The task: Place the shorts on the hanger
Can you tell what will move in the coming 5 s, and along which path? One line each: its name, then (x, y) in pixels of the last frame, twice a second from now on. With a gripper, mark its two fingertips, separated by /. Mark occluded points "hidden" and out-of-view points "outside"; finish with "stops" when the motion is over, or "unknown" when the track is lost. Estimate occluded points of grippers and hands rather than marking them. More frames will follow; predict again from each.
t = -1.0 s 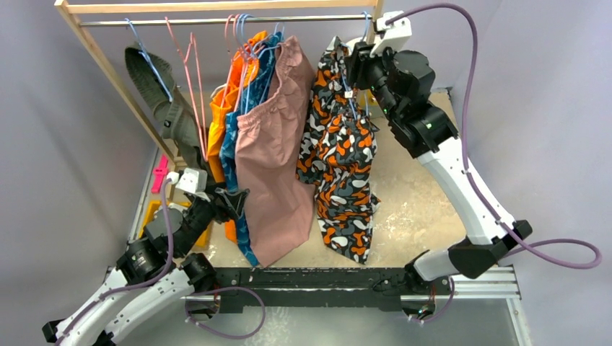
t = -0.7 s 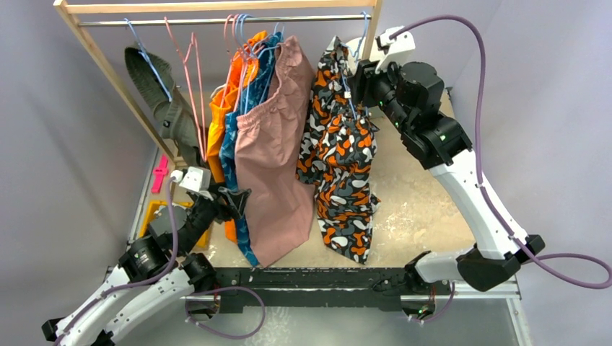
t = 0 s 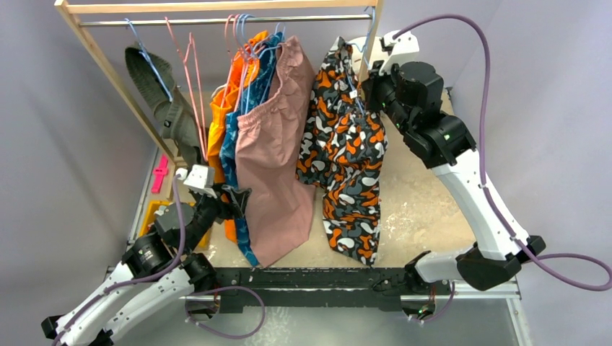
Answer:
orange camouflage shorts: (345, 158) (347, 159) (351, 158) (351, 157) (349, 159) (343, 160) (343, 160) (339, 163) (335, 166) stops
light blue wire hanger: (359, 71) (360, 69) (351, 75) (351, 74) (360, 70) (357, 73) (355, 72) (347, 72) (340, 71) stops
robot's left gripper: (229, 182)/(248, 187) (230, 182)/(250, 187) (230, 182)/(250, 187) (231, 183)/(250, 187) (231, 183)/(251, 188) (231, 183)/(251, 188) (219, 171)/(240, 175) (191, 152)/(211, 156) (185, 155)/(206, 158) (179, 154)/(201, 155) (163, 165)/(183, 153)
robot's right gripper: (365, 82)/(365, 82) (367, 79)/(367, 79) (363, 84)/(363, 84) (373, 83)/(373, 83) (364, 82)/(365, 82) (349, 98)/(374, 89) (388, 90)/(407, 90) (352, 73)/(369, 72) (328, 63)/(343, 60) (325, 76)/(350, 64) (392, 123)/(423, 122)

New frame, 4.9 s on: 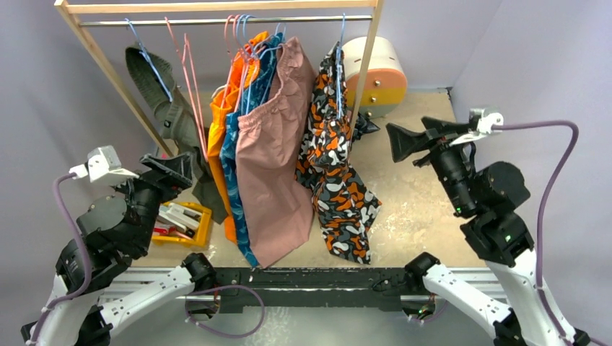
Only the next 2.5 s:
robot's left gripper: (166, 163)/(188, 152) (163, 180)/(182, 163) (171, 190)/(192, 179) (176, 188)/(198, 177) (180, 191)/(202, 181) (155, 173)/(176, 157)
robot's right gripper: (388, 122)/(419, 116) (401, 122)/(430, 132) (391, 136)/(423, 141) (395, 137)/(426, 140) (389, 142)/(419, 144) (401, 131)/(432, 134)

